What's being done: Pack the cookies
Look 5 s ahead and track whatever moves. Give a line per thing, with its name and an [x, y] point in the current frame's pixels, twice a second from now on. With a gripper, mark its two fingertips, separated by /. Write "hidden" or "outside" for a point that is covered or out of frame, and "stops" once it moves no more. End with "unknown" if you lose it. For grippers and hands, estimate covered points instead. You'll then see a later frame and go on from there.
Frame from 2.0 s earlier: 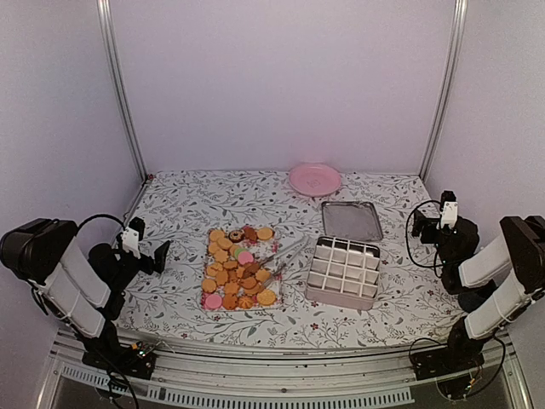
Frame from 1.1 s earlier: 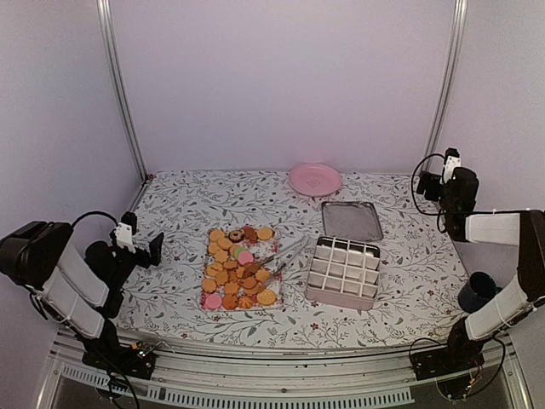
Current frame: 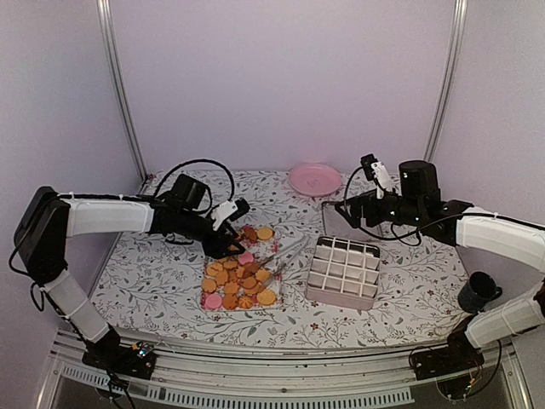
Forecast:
metal tongs with white handle: [279, 259] [279, 259] [279, 259] [279, 259] [279, 259] [283, 261] [285, 258] [266, 197] [268, 187] [266, 185] [262, 184]
divided cookie tin: [343, 272] [343, 272] [343, 272] [343, 272] [343, 272] [348, 276] [356, 283] stops
robot's left gripper: [237, 237]/[243, 251] [261, 249]/[265, 259] [263, 255]/[266, 264] [264, 256]/[266, 264] [263, 258]/[266, 267] [266, 262]/[266, 263] [269, 255]/[269, 255] [249, 201]/[250, 201] stops
robot's right gripper: [337, 206]/[361, 197] [340, 219]/[365, 209] [349, 213]/[375, 203] [348, 216]/[374, 205] [346, 218]/[371, 206] [345, 218]/[370, 207] [345, 217]/[370, 206] [327, 212]/[345, 201] [302, 191]/[302, 187] [284, 181]/[282, 178] [276, 176]/[274, 175]

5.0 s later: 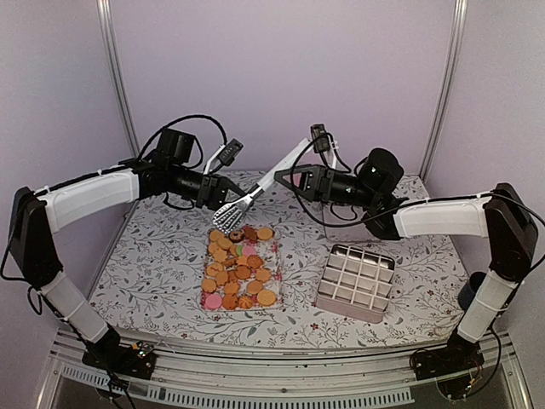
metal tongs with white handle: [261, 184] [250, 180] [242, 178] [243, 179] [243, 180] [243, 181] [242, 183] [245, 189] [249, 188] [253, 186] [254, 191]
divided cookie tin: [356, 283] [356, 283] [356, 283] [356, 283] [351, 280] [318, 264] [305, 260] stops
floral tray of cookies: [242, 268] [242, 268] [242, 268] [242, 268] [241, 268] [239, 268] [233, 267] stops
robot's left gripper: [252, 202]/[252, 202] [247, 202]/[247, 202] [232, 195]/[232, 195] [232, 195]/[232, 196] [231, 195]/[231, 196] [231, 196]/[231, 196] [230, 199]/[230, 199] [236, 206]/[235, 206] [236, 207]/[236, 207] [234, 209]/[234, 209] [228, 202]/[228, 209]
robot's right gripper: [276, 176]/[274, 175] [274, 181]/[278, 182] [363, 224]/[388, 231] [400, 263]/[412, 265] [393, 284]/[400, 286] [351, 260]/[357, 263] [329, 225]/[353, 230] [288, 177]/[296, 179] [256, 181]/[259, 179] [252, 181]/[255, 181] [250, 182]/[253, 182]

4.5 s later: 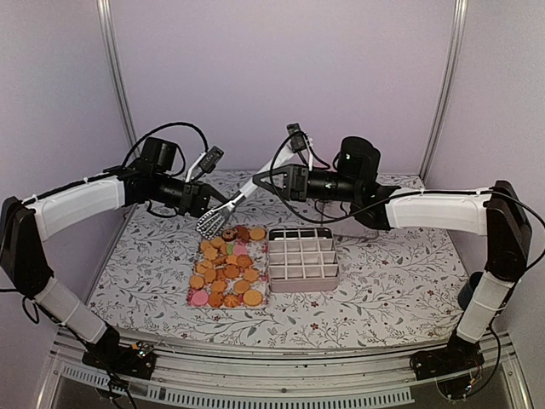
metal tongs with white handle: [253, 186] [254, 191] [255, 197] [256, 206] [257, 222] [260, 219] [264, 224] [267, 217] [270, 210] [289, 198] [298, 198]
round orange cookie: [244, 261] [244, 261] [244, 261] [245, 261] [248, 261] [249, 261] [248, 260] [248, 252] [250, 244] [269, 231] [275, 231]
robot's left gripper: [234, 209]/[234, 209] [226, 201]/[227, 209] [174, 199]/[188, 207] [145, 223]/[163, 234] [142, 224]/[161, 235] [144, 222]/[162, 232] [147, 224]/[164, 232] stops
robot's right gripper: [252, 181]/[255, 181] [250, 181]/[253, 181] [253, 183]/[259, 181] [248, 210]/[257, 204] [246, 223]/[256, 216] [249, 219]/[260, 211] [251, 227]/[263, 218] [252, 229]/[261, 222] [255, 211]/[265, 204] [280, 196]/[289, 190] [281, 198]/[293, 191]

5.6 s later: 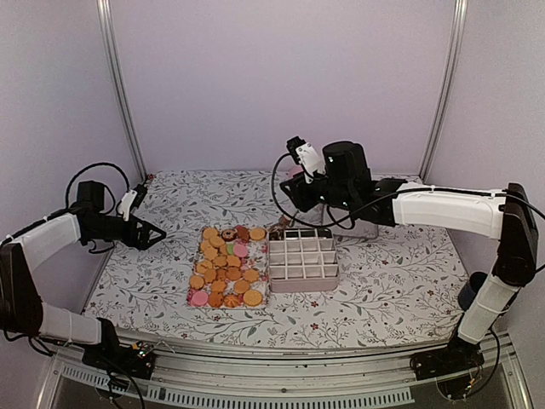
metal tongs with white handle: [306, 204] [311, 213] [316, 222] [322, 231] [323, 233] [323, 233] [319, 233] [286, 225] [244, 219] [242, 224] [242, 228]
robot's left gripper: [147, 226]/[165, 235] [147, 226]/[165, 235] [162, 229]/[177, 243] [164, 233]/[179, 248] [164, 231]/[179, 247] [163, 231]/[179, 246] [164, 230]/[179, 245] [191, 212]/[201, 234] [212, 196]/[213, 224] [202, 199]/[204, 233] [200, 207]/[200, 237]
robot's right gripper: [280, 187]/[293, 179] [281, 184]/[290, 179] [326, 201]/[342, 194] [333, 218]/[345, 209] [329, 230]/[340, 221] [327, 238]/[333, 231] [327, 231]/[327, 230] [305, 228]/[306, 227] [250, 212]/[251, 211] [252, 224]/[253, 223] [256, 228]/[256, 227]

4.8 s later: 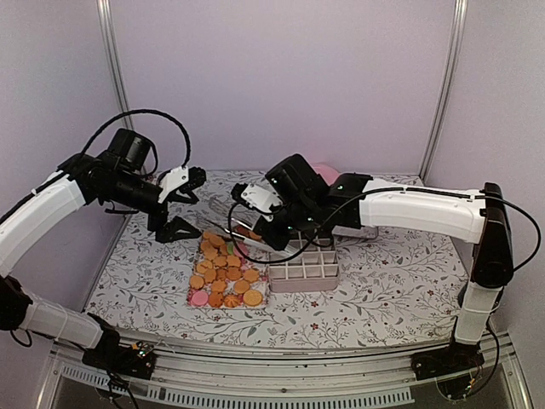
metal tongs with white handle: [248, 230] [234, 224] [232, 224] [234, 226] [238, 227] [248, 219] [250, 205] [243, 186] [241, 181] stops
robot's left gripper: [197, 202]/[200, 235] [206, 214]/[205, 239] [213, 225]/[212, 237] [211, 239]/[211, 240] [212, 240]/[211, 241] [216, 241]/[216, 242] [223, 217]/[223, 217] [216, 195]/[216, 195] [214, 189]/[214, 189] stops
robot's right gripper: [257, 229]/[258, 228] [250, 223]/[251, 222] [242, 224]/[242, 223] [242, 226]/[243, 225] [246, 218]/[247, 217] [241, 215]/[253, 208] [279, 171]/[301, 165] [303, 185]/[315, 182] [258, 179]/[270, 178] [244, 177]/[254, 180] [241, 177]/[248, 181]

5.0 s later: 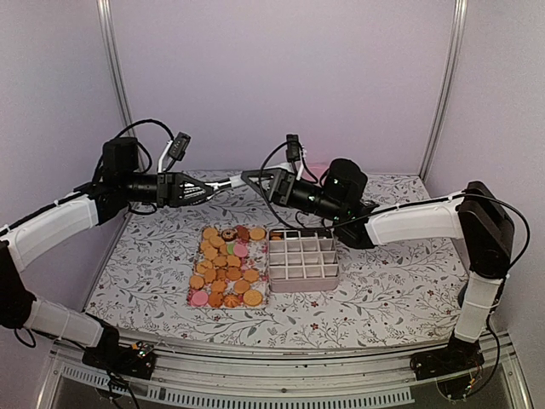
metal tongs with white handle: [237, 181] [264, 234] [284, 262] [291, 295] [292, 315] [288, 315] [288, 313] [286, 309] [271, 295] [250, 275] [246, 263]
robot's left gripper: [212, 190]/[212, 190] [205, 190]/[204, 192] [204, 197]/[205, 202] [211, 235]/[215, 246] [217, 244]/[221, 255] [218, 241]/[221, 254] [217, 241]/[220, 255] [230, 256]/[226, 275] [225, 268]/[216, 288] [218, 271]/[214, 284] [215, 275]/[215, 276]
robot's right gripper: [241, 177]/[248, 181] [250, 189]/[256, 193] [252, 190]/[259, 192] [273, 209]/[294, 205] [291, 289]/[317, 281] [296, 328]/[318, 318] [306, 321]/[309, 320] [309, 317]/[310, 317] [297, 301]/[298, 300] [282, 272]/[283, 271] [268, 264]/[275, 254]

